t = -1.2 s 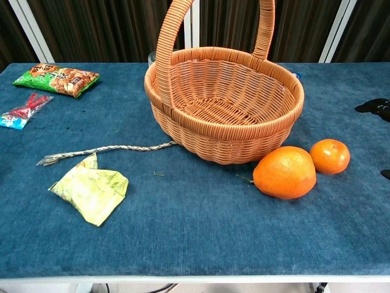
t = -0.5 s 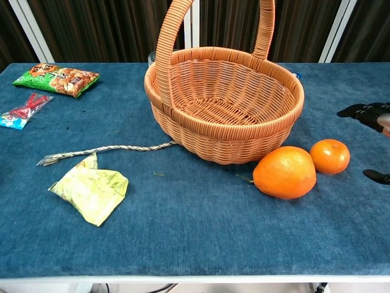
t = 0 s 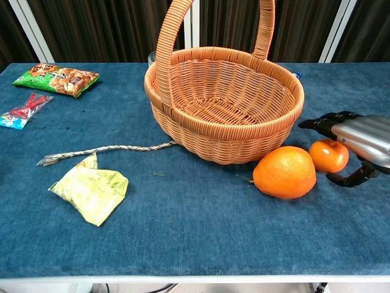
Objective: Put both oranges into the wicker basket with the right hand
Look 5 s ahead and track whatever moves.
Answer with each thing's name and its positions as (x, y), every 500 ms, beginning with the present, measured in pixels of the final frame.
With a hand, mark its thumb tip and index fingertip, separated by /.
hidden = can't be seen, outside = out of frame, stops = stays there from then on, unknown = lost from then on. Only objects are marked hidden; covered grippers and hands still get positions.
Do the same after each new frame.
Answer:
small orange: (328, 156) (338, 145) (326, 91) (265, 65) (217, 84) (196, 107) (192, 110) stops
right robot hand: (327, 176)/(299, 125) (333, 163)/(311, 130) (319, 111)/(304, 74) (259, 85)/(244, 54) (217, 93)/(196, 63) (208, 99)/(180, 57) (279, 122)/(251, 67) (345, 157)/(318, 90) (335, 204)/(312, 134) (315, 207)/(295, 139) (301, 207)/(282, 139)

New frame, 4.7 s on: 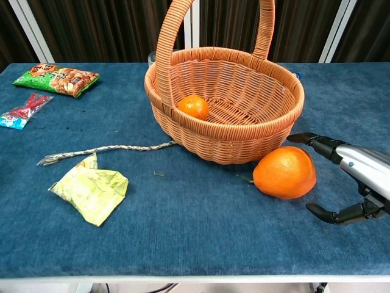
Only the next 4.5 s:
large orange with stem: (285, 172) (285, 172) (285, 172) (294, 167) (314, 100) (270, 64) (222, 84) (235, 108) (254, 118) (254, 118)
right robot hand: (307, 206)/(288, 138) (295, 207)/(277, 140) (290, 198)/(276, 142) (297, 189)/(283, 140) (314, 126)/(301, 72) (269, 84)/(259, 38) (224, 98)/(213, 60) (240, 104)/(227, 50) (260, 102)/(247, 32) outside

